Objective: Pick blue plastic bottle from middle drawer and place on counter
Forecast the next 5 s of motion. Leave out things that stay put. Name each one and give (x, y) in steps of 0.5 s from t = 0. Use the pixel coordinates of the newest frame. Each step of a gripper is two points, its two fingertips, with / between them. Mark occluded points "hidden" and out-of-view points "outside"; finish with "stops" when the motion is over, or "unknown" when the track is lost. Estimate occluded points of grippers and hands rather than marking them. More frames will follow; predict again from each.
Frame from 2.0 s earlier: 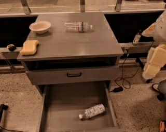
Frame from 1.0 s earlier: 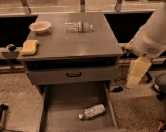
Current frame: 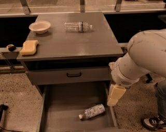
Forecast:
blue-tinted plastic bottle with white label: (93, 112) (93, 112) (93, 112) (93, 112) (93, 112) (93, 112) (93, 112) (92, 113) (92, 117) (91, 114) (89, 112)
robot gripper with yellow fingers: (110, 105)/(109, 64) (105, 117)/(101, 79) (99, 128)/(92, 94) (98, 127)/(91, 94) (97, 125)/(89, 95) (96, 124)/(88, 96) (96, 124)/(90, 99) (93, 126)/(88, 105) (89, 123)/(86, 111) (88, 122)/(84, 109) (86, 120)/(82, 108)

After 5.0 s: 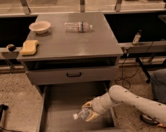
blue-tinted plastic bottle with white label: (89, 112) (97, 104) (104, 90) (110, 77) (110, 68) (107, 55) (101, 37) (91, 35) (84, 36) (83, 39) (82, 40)
robot gripper with yellow fingers: (86, 120)/(82, 108) (95, 113)/(89, 99) (102, 98)/(95, 85) (107, 85)/(99, 72) (107, 76)/(99, 64) (103, 64)/(96, 50) (95, 45)/(91, 31) (85, 40)/(84, 28) (77, 40)/(79, 30) (76, 43)/(78, 34) (76, 45)/(78, 33)

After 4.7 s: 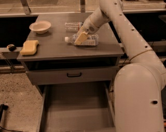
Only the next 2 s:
robot gripper with yellow fingers: (76, 44)/(77, 35) (77, 46)/(78, 32) (77, 48)/(79, 28) (80, 47)/(83, 27) (92, 44)/(94, 22)

